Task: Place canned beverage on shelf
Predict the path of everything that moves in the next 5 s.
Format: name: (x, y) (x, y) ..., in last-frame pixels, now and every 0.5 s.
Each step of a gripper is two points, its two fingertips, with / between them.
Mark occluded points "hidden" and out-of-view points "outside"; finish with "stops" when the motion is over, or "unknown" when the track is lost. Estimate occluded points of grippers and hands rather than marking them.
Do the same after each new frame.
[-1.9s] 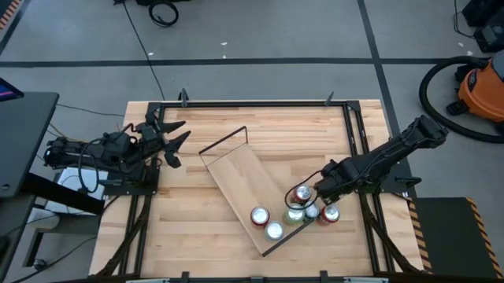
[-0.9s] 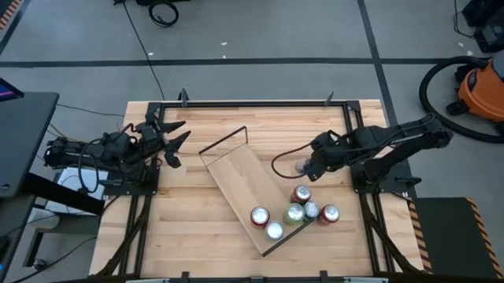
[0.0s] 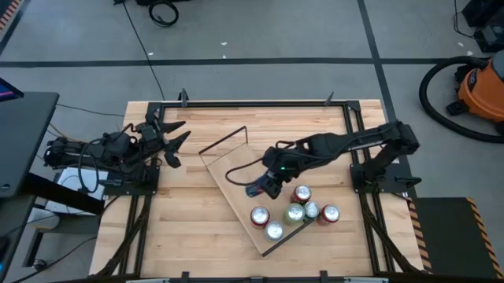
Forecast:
robot's right gripper: (262, 187)/(270, 177) (271, 187)/(279, 176) (265, 189)/(274, 178) (269, 189)/(277, 178) (264, 191)/(273, 178) (258, 191)/(267, 178) (257, 189)/(267, 176) (253, 184)/(263, 173) (257, 176)/(266, 164) (276, 176)/(272, 160) (272, 183)/(267, 170)

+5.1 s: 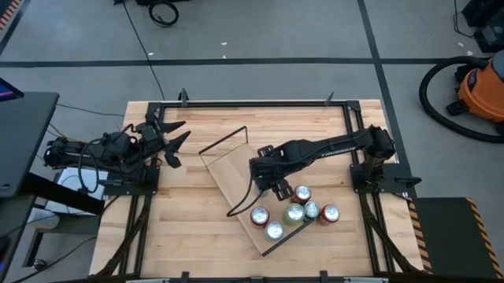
slim silver and blue can: (262, 186) hidden hidden (257, 189) (256, 192) (255, 195) (254, 197) (252, 199) stops
robot's right gripper: (271, 184)/(266, 171) (268, 190)/(263, 178) (266, 182)/(261, 171) (261, 172)/(258, 160) (261, 183)/(257, 171) (263, 191)/(258, 180) (265, 199)/(259, 187) (261, 201)/(256, 189) (260, 202)/(254, 191) (280, 186)/(276, 174) (302, 183)/(304, 170)

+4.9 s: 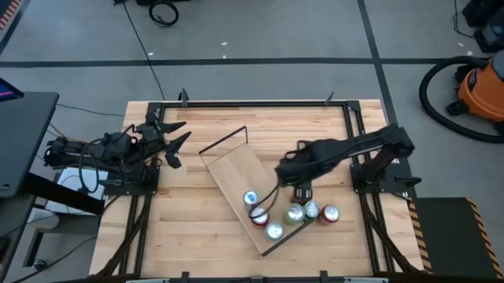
robot's right gripper: (297, 179)/(298, 166) (320, 214)/(325, 200) (325, 222)/(334, 203) (328, 224)/(337, 206) (330, 223)/(336, 208) (339, 209)/(348, 194) (314, 188)/(325, 175) (291, 190)/(298, 174) (278, 199)/(286, 183) (280, 203)/(288, 187) (281, 209)/(288, 192)

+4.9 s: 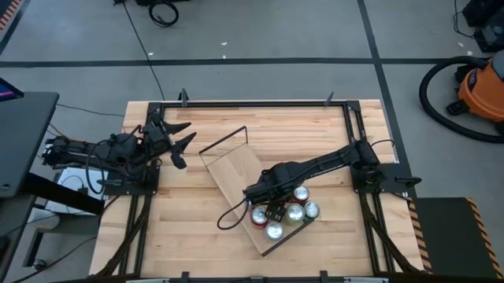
robot's right gripper: (280, 208)/(287, 191) (280, 212)/(286, 194) (280, 213)/(286, 194) (275, 209)/(281, 191) (280, 198)/(286, 179) (299, 192)/(308, 174) (309, 186)/(319, 170) (307, 186)/(318, 169) (306, 184)/(317, 167) (311, 189)/(319, 171) (317, 212)/(322, 193)

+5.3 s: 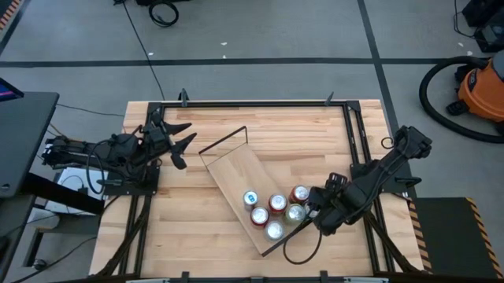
robot's left gripper: (190, 124)/(195, 133) (190, 124)/(195, 133) (190, 124)/(195, 133) (192, 125)/(196, 135) (199, 130)/(203, 139) stops
robot's right gripper: (320, 213)/(325, 193) (318, 206)/(324, 187) (306, 189)/(313, 171) (301, 191)/(306, 172) (301, 200)/(305, 181) (297, 200)/(302, 181) (298, 198)/(302, 180) (296, 193)/(301, 174) (302, 186)/(307, 168) (304, 180)/(310, 162) (301, 182)/(307, 165)

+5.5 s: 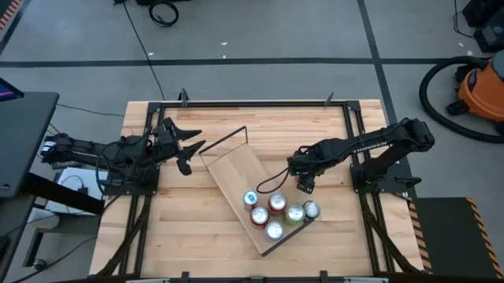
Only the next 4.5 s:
robot's left gripper: (200, 131)/(204, 140) (200, 131)/(204, 140) (200, 131)/(204, 140) (200, 131)/(204, 140) (193, 121)/(199, 130) (187, 113)/(194, 123) stops
robot's right gripper: (304, 180)/(311, 164) (298, 175)/(306, 161) (280, 165)/(289, 151) (264, 178)/(273, 163) (262, 184)/(272, 170) (260, 186)/(272, 173) (260, 190)/(272, 176) (261, 194)/(272, 179) stops

